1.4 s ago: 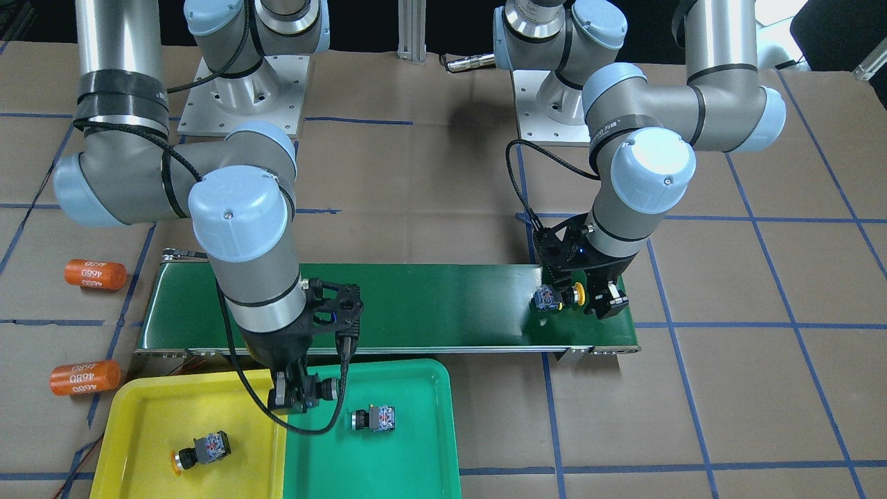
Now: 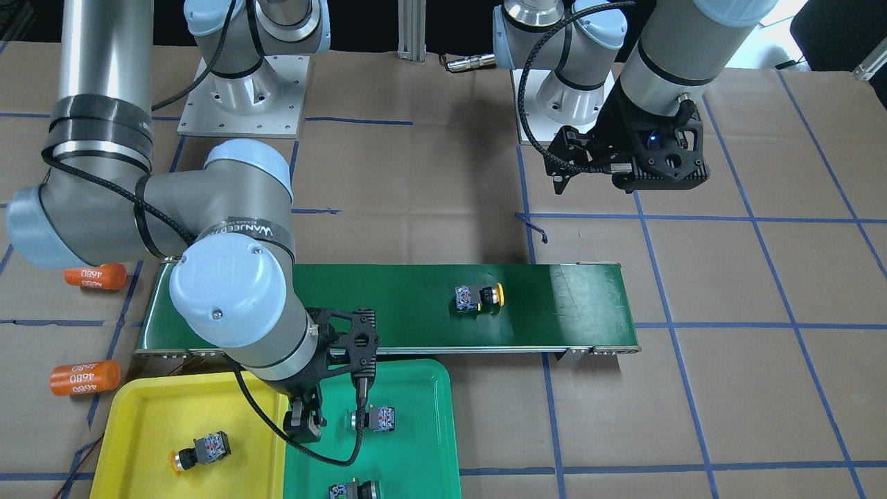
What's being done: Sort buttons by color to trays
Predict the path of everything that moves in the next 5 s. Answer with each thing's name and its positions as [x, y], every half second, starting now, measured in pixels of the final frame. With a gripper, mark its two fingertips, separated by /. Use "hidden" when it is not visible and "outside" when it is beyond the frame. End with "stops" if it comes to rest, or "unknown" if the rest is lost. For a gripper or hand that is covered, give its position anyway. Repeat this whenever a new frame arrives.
yellow-capped push button: [480, 297] [450, 297] [420, 297] [390, 296] [355, 304] [315, 321] [292, 330] hidden hidden [202, 493] [202, 493]
robot's right gripper: [324, 356]/[320, 421] [328, 268]/[325, 327] [383, 263]/[381, 315] [395, 266]/[396, 313] [365, 282]/[366, 317] [329, 303]/[328, 324] [270, 366]/[268, 391] [213, 462]/[209, 491] [196, 489]/outside [199, 448]/outside [222, 340]/[161, 388]

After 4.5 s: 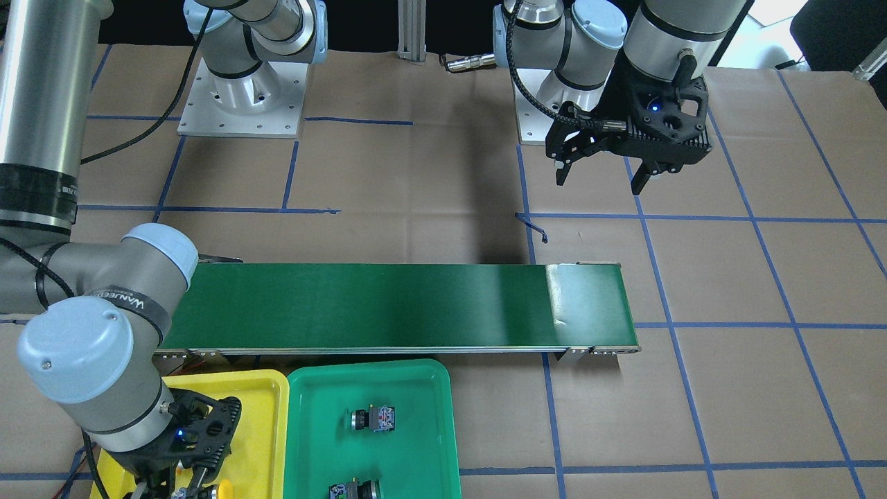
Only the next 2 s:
robot's right gripper: [199, 447]/outside [223, 339]/[160, 386] [231, 247]/[153, 259] [252, 174]/[178, 176] [248, 172]/[176, 172]

